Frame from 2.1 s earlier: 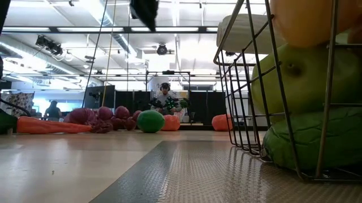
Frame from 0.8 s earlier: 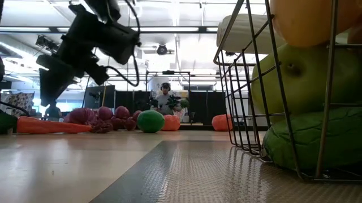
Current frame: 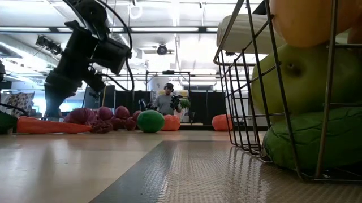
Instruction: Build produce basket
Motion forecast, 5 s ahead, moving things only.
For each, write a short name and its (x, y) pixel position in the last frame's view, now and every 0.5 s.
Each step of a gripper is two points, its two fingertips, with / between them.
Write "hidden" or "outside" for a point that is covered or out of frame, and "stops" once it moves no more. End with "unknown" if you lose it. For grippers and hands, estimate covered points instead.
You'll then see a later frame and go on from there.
orange carrot with green top: (42, 125) (37, 124) (56, 118) (121, 62) (194, 7) hidden hidden hidden hidden hidden hidden
robot's left gripper: (54, 109)/(50, 115) (42, 127)/(39, 127) (43, 127)/(45, 125) (130, 66)/(133, 59) outside outside outside outside outside outside outside
robot's right gripper: outside/(249, 21) (229, 2)/(247, 28) (229, 10)/(243, 32) (265, 3)/(276, 24) outside outside outside outside outside outside outside

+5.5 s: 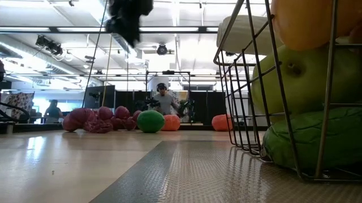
purple grape bunch: (102, 120) (102, 120) (102, 120) (102, 120) (101, 120) (103, 120) (103, 117) (121, 97) (161, 53) hidden hidden
robot's left gripper: (134, 48)/(140, 42) (118, 65)/(124, 64) (112, 90)/(122, 94) (109, 106)/(118, 111) (109, 121)/(118, 123) (112, 124)/(119, 125) (106, 121)/(111, 122) (120, 97)/(125, 97) (153, 54)/(159, 50) outside outside
robot's right gripper: outside outside/(324, 10) outside/(304, 4) outside/(294, 16) outside/(298, 18) outside/(300, 18) outside/(300, 18) (287, 2)/(301, 20) outside/(314, 11) outside/(327, 3) outside

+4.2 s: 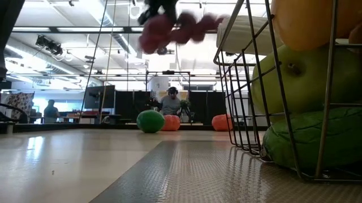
purple grape bunch: (178, 31) hidden hidden (223, 2) (238, 5) (247, 6) (247, 5) stops
robot's left gripper: (169, 34)/(176, 27) outside outside outside outside outside outside outside (200, 27)/(209, 11) (171, 68)/(180, 63) (157, 91)/(166, 91)
robot's right gripper: outside/(321, 8) outside outside outside outside outside outside outside outside outside outside

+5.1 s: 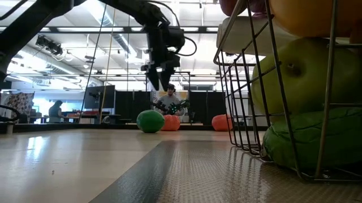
small orange tangerine: (170, 123) (170, 123) (170, 123) (170, 121) (171, 121) (167, 120) (166, 109) (177, 73) (197, 12) hidden hidden
robot's left gripper: (158, 91)/(167, 91) (155, 106)/(163, 106) (165, 111)/(173, 110) (167, 115)/(175, 115) (167, 120)/(176, 121) (166, 117)/(172, 118) (160, 112)/(166, 112) (172, 70)/(180, 62) (190, 16)/outside outside outside

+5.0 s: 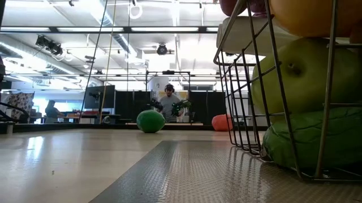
robot's left gripper: outside outside outside outside outside outside outside outside (154, 35)/(169, 20) (135, 80)/(133, 79) (147, 96)/(141, 99)
robot's right gripper: outside outside outside outside outside outside outside outside outside outside outside/(265, 3)

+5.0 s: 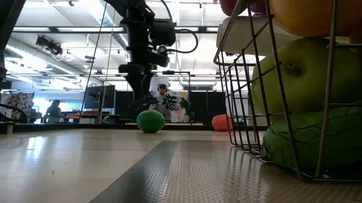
green lime: (150, 121) (150, 121) (152, 121) (160, 121) (177, 122) (180, 122) stops
robot's left gripper: (147, 96)/(141, 99) (153, 100)/(145, 103) (152, 113)/(145, 117) (155, 117)/(149, 121) (160, 120)/(157, 124) (164, 116)/(165, 121) (177, 107)/(172, 116) (169, 112)/(170, 115) (172, 106)/(175, 109) (179, 113)/(187, 107) (181, 119)/(188, 115)
robot's right gripper: outside/(265, 3) outside/(263, 6) outside/(264, 6) outside/(264, 7) outside/(264, 7) outside/(261, 12) outside/(257, 12) outside/(256, 12) outside/(256, 12) outside/(251, 11) outside/(245, 10)

